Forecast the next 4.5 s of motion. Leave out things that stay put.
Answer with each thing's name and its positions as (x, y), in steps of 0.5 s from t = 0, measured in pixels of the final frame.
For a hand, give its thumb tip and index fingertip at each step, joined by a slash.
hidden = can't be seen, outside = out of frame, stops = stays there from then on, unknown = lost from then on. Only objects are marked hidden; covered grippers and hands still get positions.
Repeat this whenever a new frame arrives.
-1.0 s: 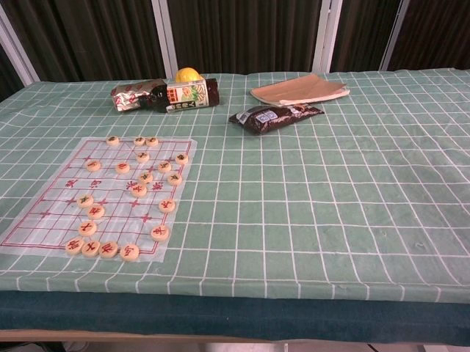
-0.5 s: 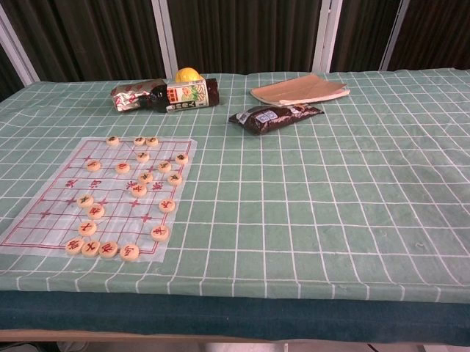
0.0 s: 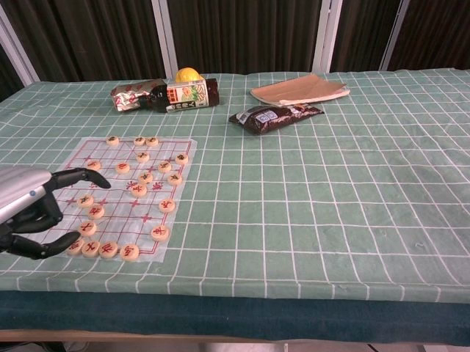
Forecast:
round wooden xiangqi piece with red character: (159, 233) (159, 233) (159, 233) (159, 233) (159, 234) (153, 230) (143, 220) (140, 228) (144, 229) (145, 229)
left robot hand: (78, 234)/(109, 186) (140, 226)/(154, 202) (160, 232)/(172, 210) (155, 240)/(167, 219) (154, 242)/(164, 223) (149, 239)/(157, 221) (138, 229)/(146, 211) (136, 237)/(144, 218) (137, 236)/(148, 217) (132, 217)/(149, 191)

